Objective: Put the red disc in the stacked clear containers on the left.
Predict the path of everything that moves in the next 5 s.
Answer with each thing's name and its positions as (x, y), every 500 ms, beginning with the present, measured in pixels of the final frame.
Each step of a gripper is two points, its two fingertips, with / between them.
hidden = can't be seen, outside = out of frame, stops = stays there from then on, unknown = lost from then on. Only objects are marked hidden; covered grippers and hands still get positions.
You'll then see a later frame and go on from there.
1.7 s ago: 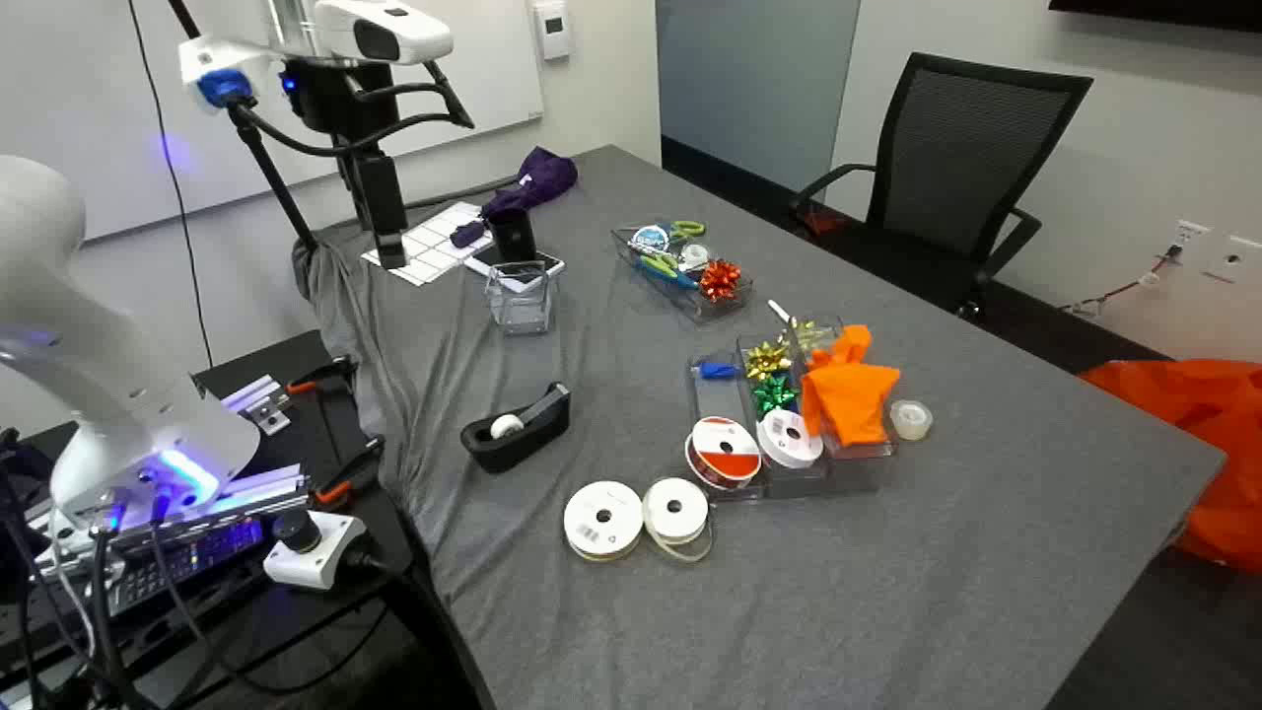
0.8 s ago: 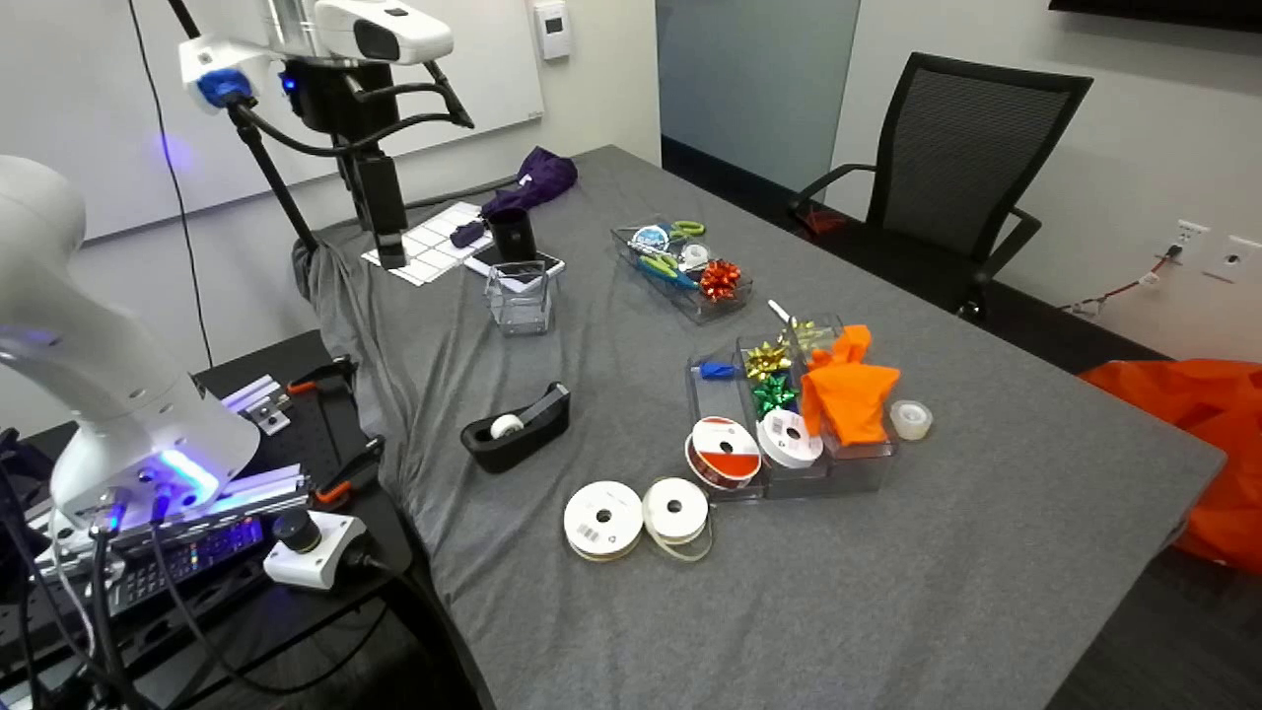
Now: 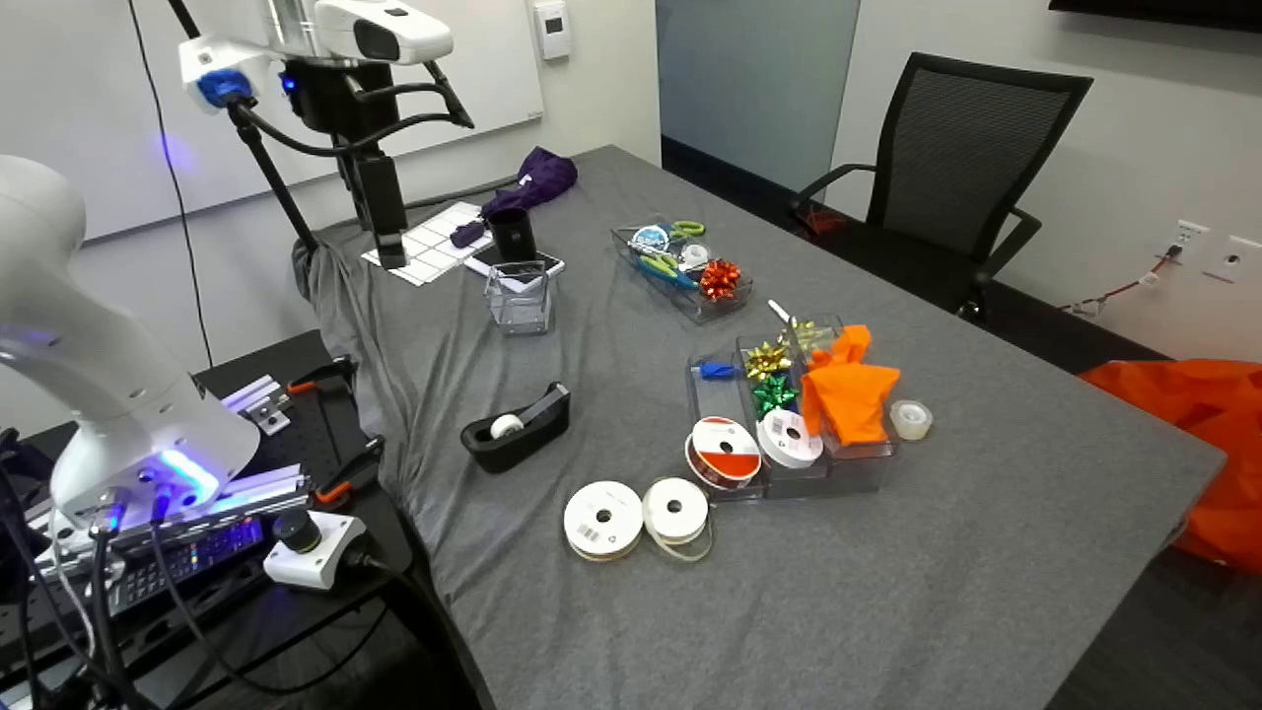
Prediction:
gripper: (397, 263)/(374, 229) (397, 263)/(374, 229) (412, 262)/(387, 232) (520, 273)/(480, 262) (632, 303)/(575, 307) (663, 310)/(605, 316) (687, 317)/(627, 330) (701, 358)/(639, 371) (736, 417)/(671, 434) (736, 443)/(672, 462) (741, 440)/(679, 465)

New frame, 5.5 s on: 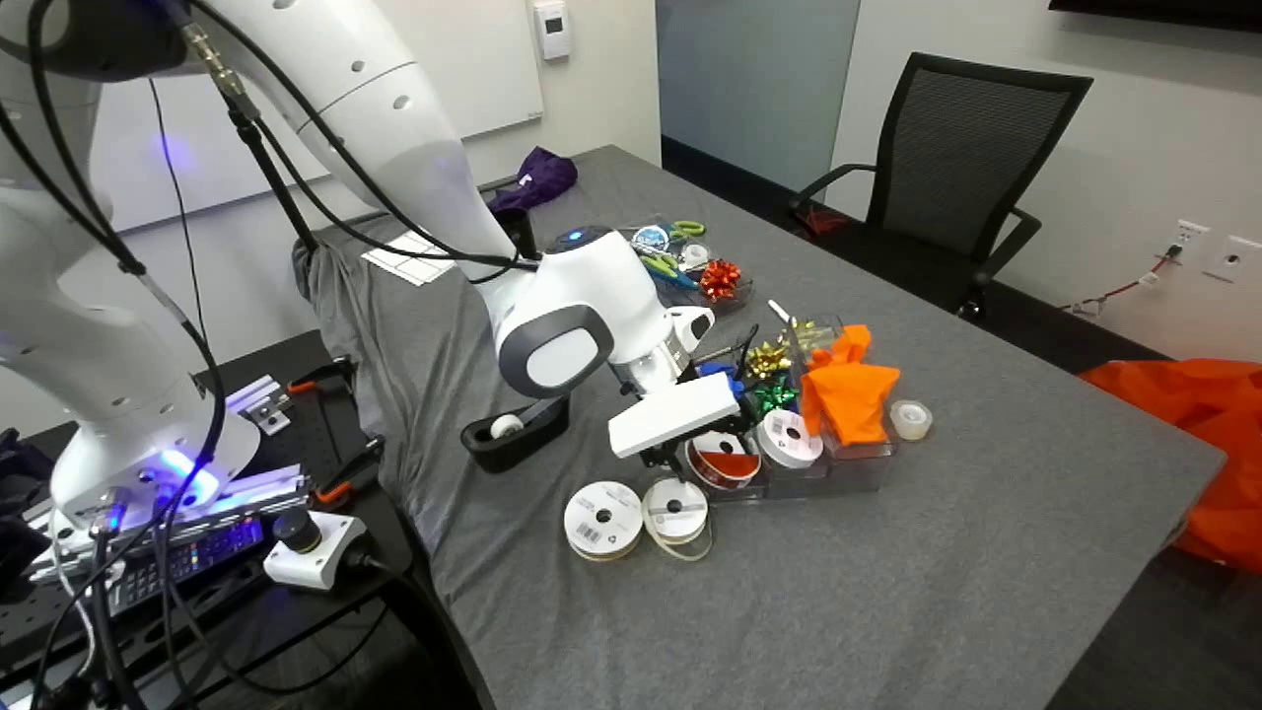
red ribbon spool: (724, 454) (729, 448) (709, 426) (687, 403) (644, 348) (577, 276) (542, 252) (529, 251) (525, 259) (524, 279) (521, 297)
gripper: (745, 449)/(685, 475) (738, 436)/(707, 451) (744, 434)/(727, 443) (726, 426)/(707, 432) (651, 341)/(633, 340) (584, 264)/(569, 256) (562, 252)/(548, 242) (549, 255)/(536, 244) (531, 256)/(521, 243) (527, 277)/(520, 263) (529, 291)/(513, 260)

